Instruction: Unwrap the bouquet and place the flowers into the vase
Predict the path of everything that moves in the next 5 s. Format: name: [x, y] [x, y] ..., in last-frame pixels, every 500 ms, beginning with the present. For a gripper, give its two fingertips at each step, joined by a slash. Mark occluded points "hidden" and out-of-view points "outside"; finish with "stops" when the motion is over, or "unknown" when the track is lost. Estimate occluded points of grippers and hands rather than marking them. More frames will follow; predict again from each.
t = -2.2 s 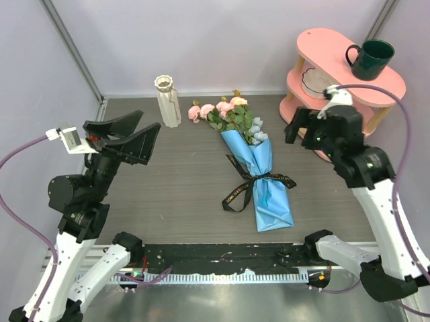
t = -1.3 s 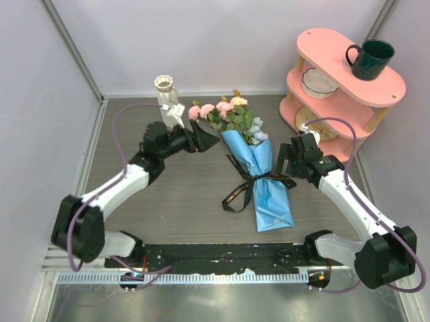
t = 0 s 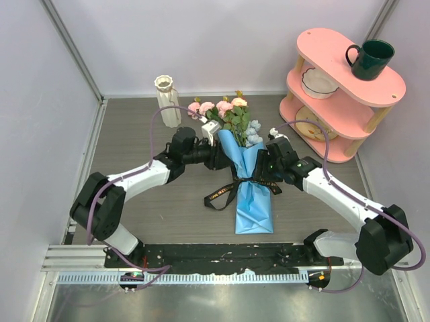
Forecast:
robot's left gripper: [231, 161]/[234, 163] [233, 170]/[237, 171] [232, 172]/[237, 172] [230, 174]/[238, 173] [234, 176]/[238, 175] [237, 175]/[237, 175] [242, 172]/[243, 172] [237, 166]/[238, 166] [230, 169]/[240, 170] [234, 179]/[243, 179] [237, 177]/[244, 177]
robot's right gripper: [254, 175]/[266, 176] [255, 174]/[266, 175] [255, 175]/[267, 175] [256, 176]/[267, 177] [256, 177]/[267, 177] [256, 178]/[267, 179] [251, 181]/[253, 182] [254, 187]/[255, 187] stops

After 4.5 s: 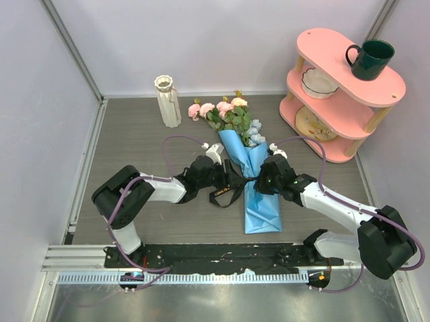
black ribbon with gold lettering: [240, 187] [240, 187] [240, 187] [240, 187] [240, 185] [230, 179] [219, 179] [214, 187] [214, 194] stops
robot's left gripper: [234, 179]/[243, 179] [236, 177]/[244, 177] [239, 176]/[244, 176] [243, 174]/[244, 174] [237, 167]/[238, 168] [184, 153]/[184, 153] [144, 160]/[144, 159] [146, 162]/[162, 155] [207, 159]/[225, 163] [219, 174]/[234, 175] [222, 172]/[236, 173]
robot's right gripper: [255, 187]/[256, 187] [255, 187]/[256, 187] [255, 187]/[256, 187] [255, 187]/[256, 187] [257, 187]/[258, 187] [258, 186]/[259, 186] [257, 187]/[258, 187] [255, 182]/[257, 182] [250, 170]/[255, 170] [255, 189]/[257, 189] [245, 181]/[254, 182]

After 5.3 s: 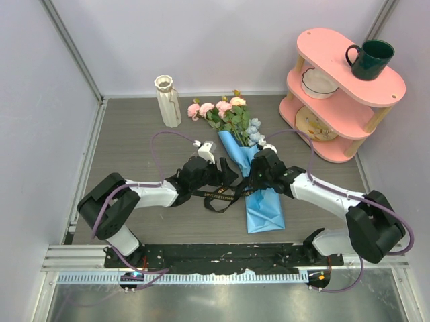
black ribbon with gold lettering: [216, 194] [221, 194] [237, 188] [252, 181] [242, 183] [230, 185] [219, 187] [218, 187] [218, 187] [229, 189] [233, 189]
robot's left gripper: [223, 173]/[237, 175] [223, 174]/[237, 175] [223, 174]/[237, 175] [223, 173]/[237, 175] [190, 167]/[206, 165] [209, 165]/[224, 168] [245, 179]/[256, 184] [246, 180]/[253, 183] [244, 179]/[252, 181] [246, 175]/[257, 179] [244, 173]/[244, 173]
robot's right gripper: [247, 183]/[250, 183] [249, 173]/[249, 173] [296, 136]/[296, 136] [306, 120]/[306, 120] [193, 136]/[194, 135] [236, 159]/[247, 158] [254, 184]/[264, 184] [260, 186]/[264, 186] [255, 184]/[260, 185] [260, 188]/[260, 188] [261, 189]/[261, 189]

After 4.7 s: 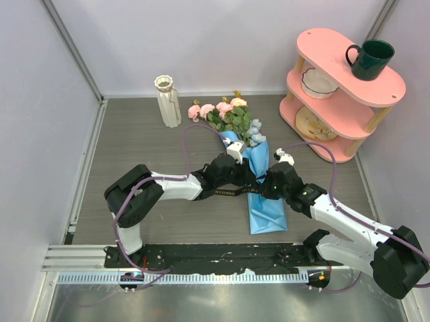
black ribbon with gold lettering: [230, 190] [236, 188] [235, 189] [235, 190] [236, 190] [238, 191] [239, 192] stops
blue wrapping paper: [259, 184] [261, 184] [262, 185] [262, 186] [262, 186] [263, 188] stops
robot's left gripper: [249, 174]/[255, 176] [229, 166]/[230, 166] [218, 169]/[230, 172] [250, 165]/[253, 166] [255, 170]/[257, 171] [255, 172]/[256, 172] [256, 174]/[257, 174] [255, 175]/[256, 175] stops
robot's right gripper: [260, 189]/[260, 189] [263, 191]/[263, 191] [261, 190]/[266, 191] [265, 173]/[265, 173] [265, 182]/[265, 182] [262, 179]/[263, 181] [262, 183]/[264, 184] [262, 183]/[263, 184] [265, 174]/[265, 174] [263, 180]/[266, 183] [262, 181]/[265, 184]

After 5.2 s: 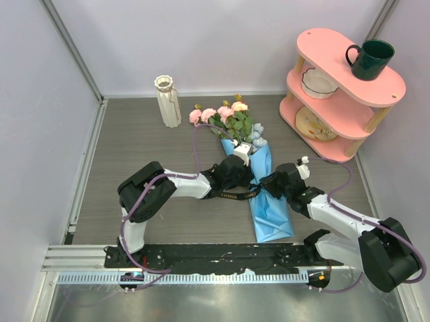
black ribbon with gold lettering: [241, 191] [243, 191] [248, 183] [257, 179] [330, 167] [377, 203] [361, 209] [341, 214] [330, 205] [327, 207] [324, 214]
robot's right gripper: [261, 180]/[264, 184] [265, 177]/[265, 177] [278, 162]/[278, 162] [319, 144]/[319, 144] [417, 116]/[417, 116] outside [429, 131]/[429, 131] [374, 109]/[374, 109] [380, 160]/[380, 160] [378, 164]/[390, 177] [337, 161]/[356, 176]

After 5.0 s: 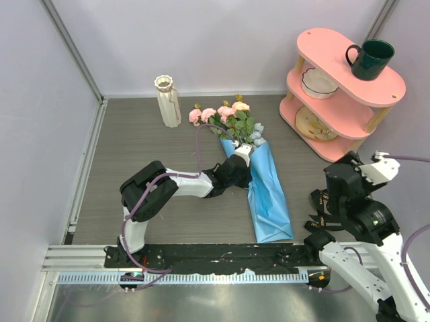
blue wrapping paper: [265, 191] [264, 192] [263, 192] [262, 191] [261, 190] [271, 191] [276, 191] [277, 191] [276, 191] [270, 194] [257, 199]
robot's left gripper: [251, 178]/[252, 178] [247, 171]/[255, 175] [218, 169]/[229, 172] [212, 166]/[225, 169] [208, 165]/[222, 167] [207, 166]/[222, 169] [207, 166]/[223, 169] [206, 166]/[223, 169] [205, 166]/[223, 169] [181, 148]/[198, 151] [170, 151]/[190, 154]
robot's right gripper: [339, 161]/[357, 176] [266, 175]/[286, 176] [249, 189]/[268, 184] [232, 196]/[254, 184] [253, 181]/[275, 175] [317, 154]/[345, 165] [265, 160]/[290, 162] [275, 178]/[293, 188] [268, 178]/[283, 187] [224, 193]/[234, 193] [192, 200]/[209, 197]

